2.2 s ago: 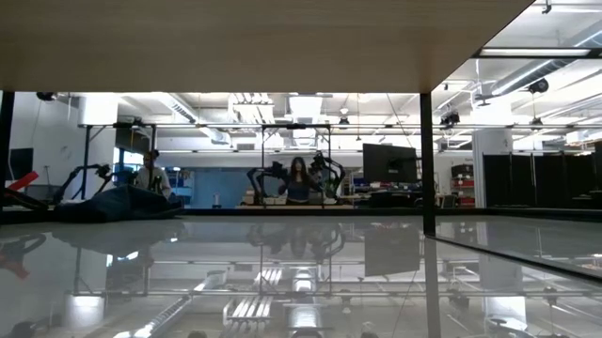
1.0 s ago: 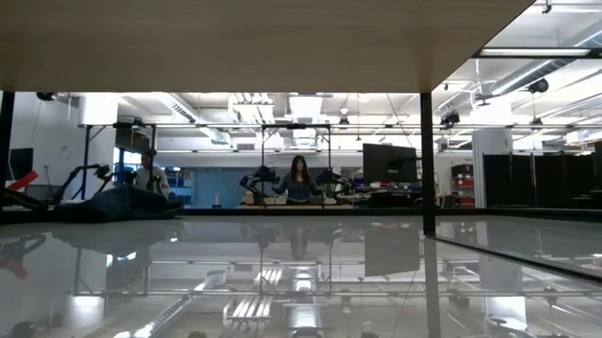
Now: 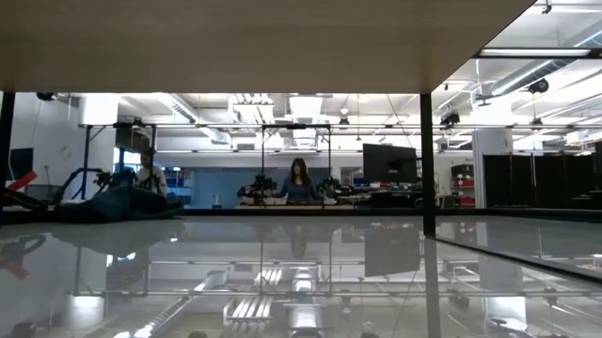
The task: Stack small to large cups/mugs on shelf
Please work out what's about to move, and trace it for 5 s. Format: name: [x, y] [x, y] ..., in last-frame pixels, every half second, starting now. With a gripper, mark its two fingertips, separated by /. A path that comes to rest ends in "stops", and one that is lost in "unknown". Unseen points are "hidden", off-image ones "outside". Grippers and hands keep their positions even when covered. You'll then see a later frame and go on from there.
right gripper: outside [397, 69]/[397, 65] [398, 88]/[398, 83] [411, 93]/[411, 88] [466, 84]/[465, 80] [460, 97]/[460, 93] [458, 107]/[458, 103] stops

